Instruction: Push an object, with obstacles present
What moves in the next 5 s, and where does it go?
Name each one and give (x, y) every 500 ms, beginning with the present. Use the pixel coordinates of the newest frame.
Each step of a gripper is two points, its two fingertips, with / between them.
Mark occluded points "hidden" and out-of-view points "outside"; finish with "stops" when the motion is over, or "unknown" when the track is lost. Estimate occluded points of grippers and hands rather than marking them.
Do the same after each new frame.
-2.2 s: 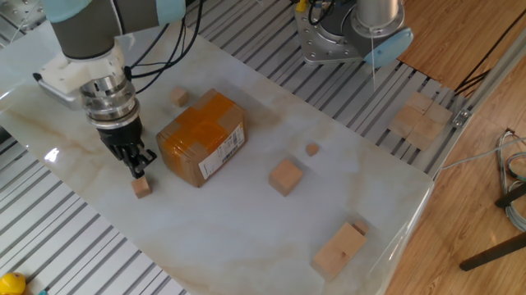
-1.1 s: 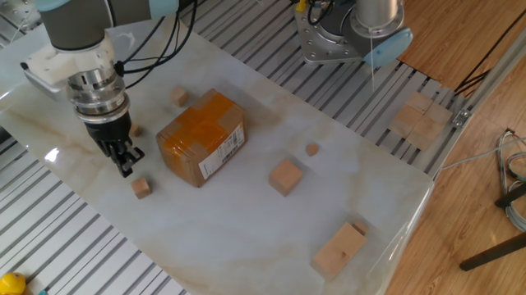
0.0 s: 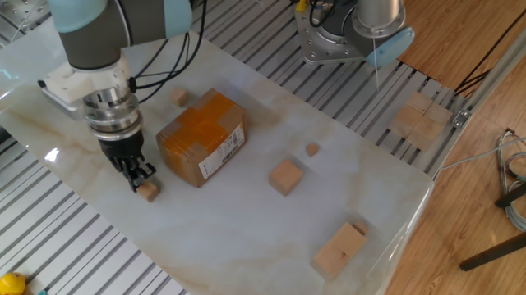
small wooden cube: (148, 191) (152, 193) (156, 196) (165, 202) (175, 209) (184, 217) (191, 222) (199, 227) (207, 231) (215, 236) (226, 242)
gripper: (137, 189)/(137, 189) (146, 194)/(145, 194) (144, 191)/(144, 191) (158, 200)/(157, 200) (162, 203)/(161, 202) (175, 213)/(175, 213) (179, 216)/(179, 216) (183, 219)/(183, 219) (197, 225)/(197, 225) (203, 226)/(202, 225) (219, 235)/(218, 235)

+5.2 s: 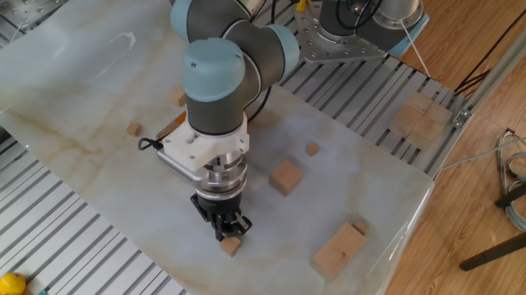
gripper: (222, 237)/(221, 237) (222, 238)/(222, 238) (214, 243)/(213, 243) (210, 250)/(209, 250) (208, 251)/(208, 251) (213, 260)/(212, 260) (214, 264)/(213, 264) (214, 265)/(214, 265) (215, 266)/(214, 266) (218, 264)/(217, 263) (225, 252)/(224, 252)

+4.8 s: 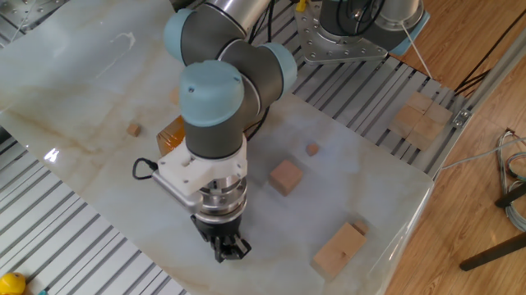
small wooden cube: (233, 244) (242, 232) (244, 228) (246, 225) (247, 225) (248, 223) (250, 219) stops
cardboard box with orange tape: (202, 138) (209, 132) (211, 130) stops
gripper: (221, 259)/(221, 259) (230, 243)/(230, 243) (234, 234)/(234, 233) (226, 240)/(226, 240) (226, 248)/(225, 248) (237, 243)/(237, 242) (242, 231)/(242, 231) (244, 227)/(243, 227) (242, 220)/(242, 220) (227, 215)/(227, 215) (227, 195)/(226, 195)

